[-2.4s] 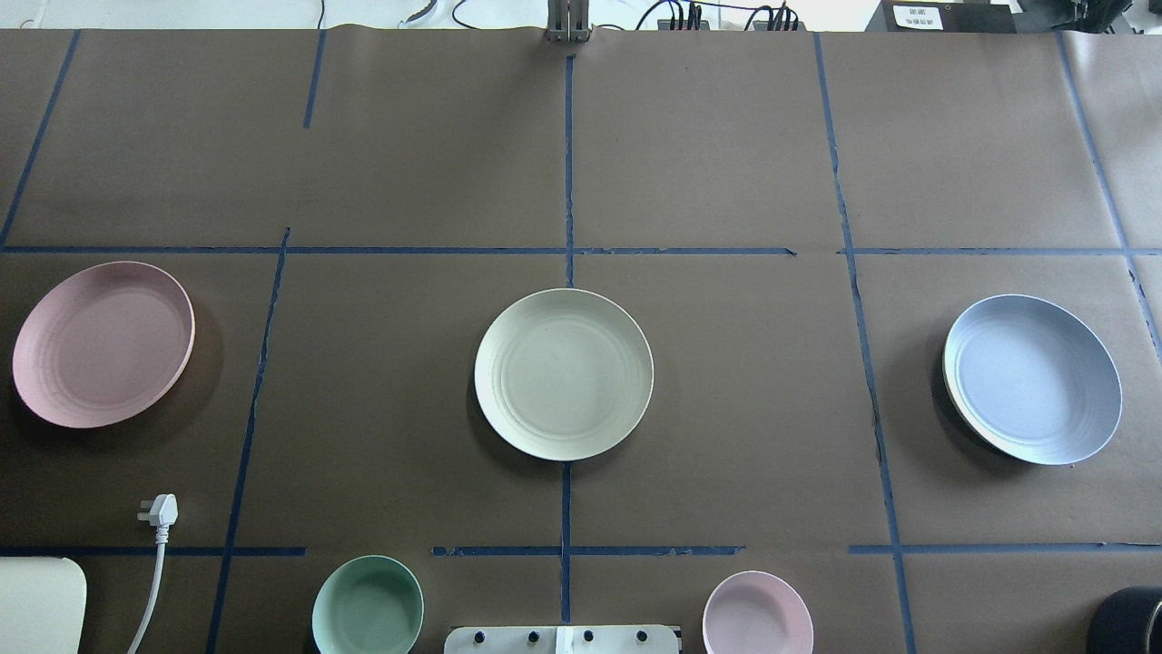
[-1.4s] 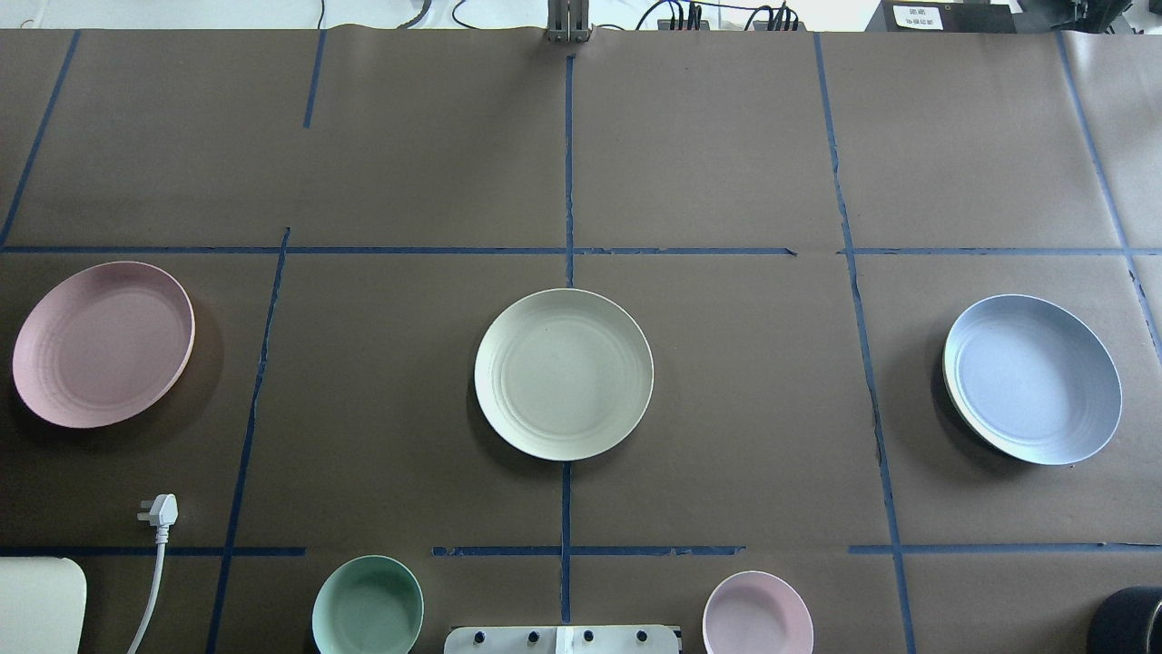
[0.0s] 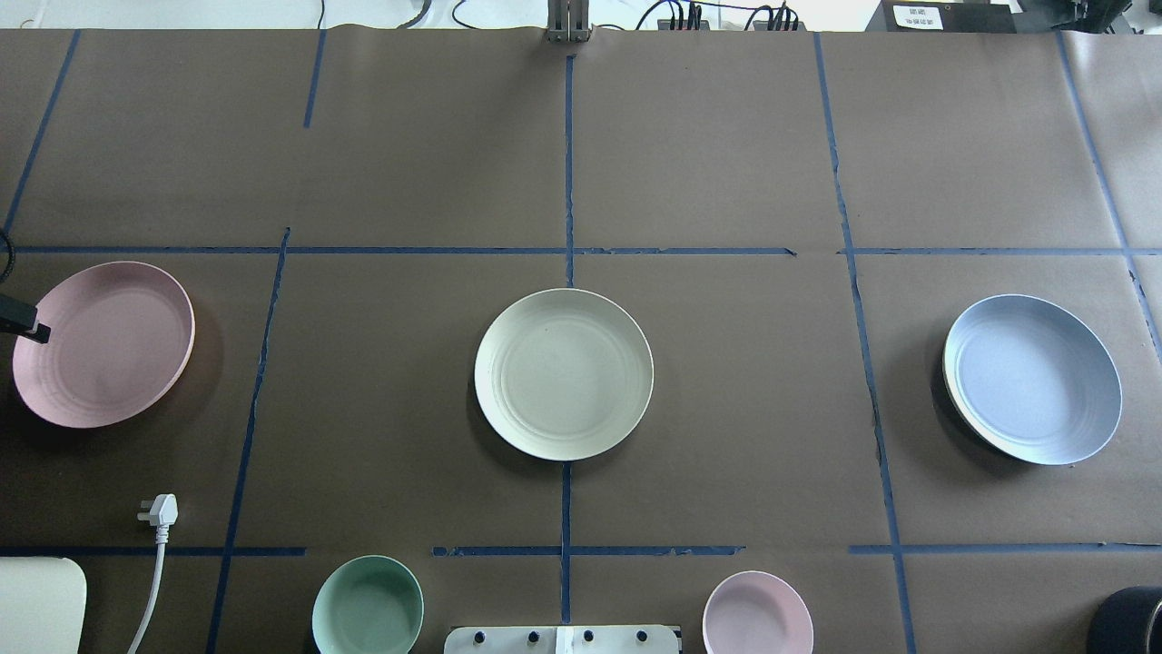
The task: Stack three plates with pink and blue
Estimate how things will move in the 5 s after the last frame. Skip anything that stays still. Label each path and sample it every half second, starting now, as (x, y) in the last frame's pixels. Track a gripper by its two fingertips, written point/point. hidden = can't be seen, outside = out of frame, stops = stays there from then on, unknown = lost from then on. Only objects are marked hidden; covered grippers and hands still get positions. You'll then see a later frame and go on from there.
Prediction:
pink plate: (104, 343) (111, 340) (162, 320) (341, 342) (519, 364) (564, 372) stops
light blue plate: (1033, 378) (1033, 378) (1033, 378) (1033, 378) (1033, 378) (1033, 378) (1033, 378) (1025, 371) (1014, 362) (935, 331) (803, 294)
robot's left gripper: outside/(42, 337) (13, 350)/(59, 346) (80, 317)/(83, 317) (267, 276)/(269, 276) (455, 350)/(457, 349) (466, 363)/(493, 362) (381, 301)/(439, 293) (352, 277)/(410, 266) (351, 274)/(409, 263) (346, 267)/(404, 254) (327, 253)/(384, 238)
robot's right gripper: outside outside outside outside outside outside (1143, 311)/outside (1083, 346)/(1131, 348) (1074, 356)/(1097, 357) (1036, 328)/(1039, 329) (835, 293)/(838, 294)

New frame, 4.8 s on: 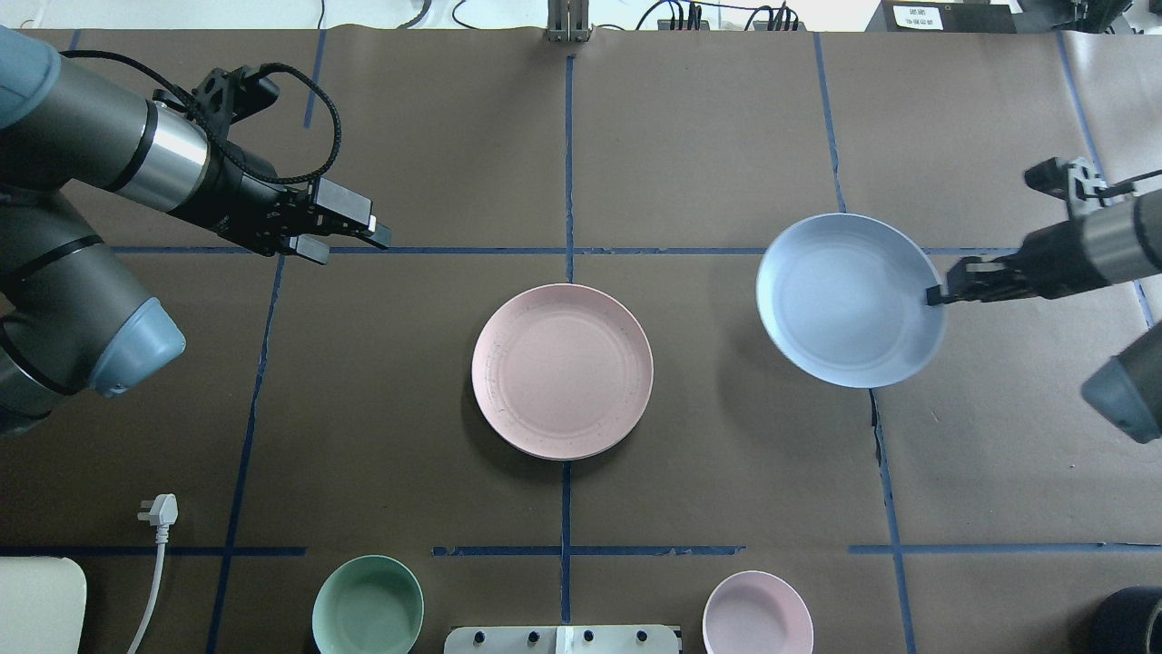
light blue plate: (850, 300) (717, 296) (564, 346) (561, 362) stops
robot's left gripper: (333, 258)/(390, 244) (325, 251)/(381, 236) (326, 253)/(383, 238) (317, 251)/(374, 236) (172, 210)/(226, 211) outside outside outside outside stops
robot's right gripper: (929, 300)/(932, 300) (714, 312)/(717, 313) (644, 358)/(648, 359) (650, 336)/(692, 348) (893, 261)/(951, 272) (1111, 235)/outside outside outside outside outside outside

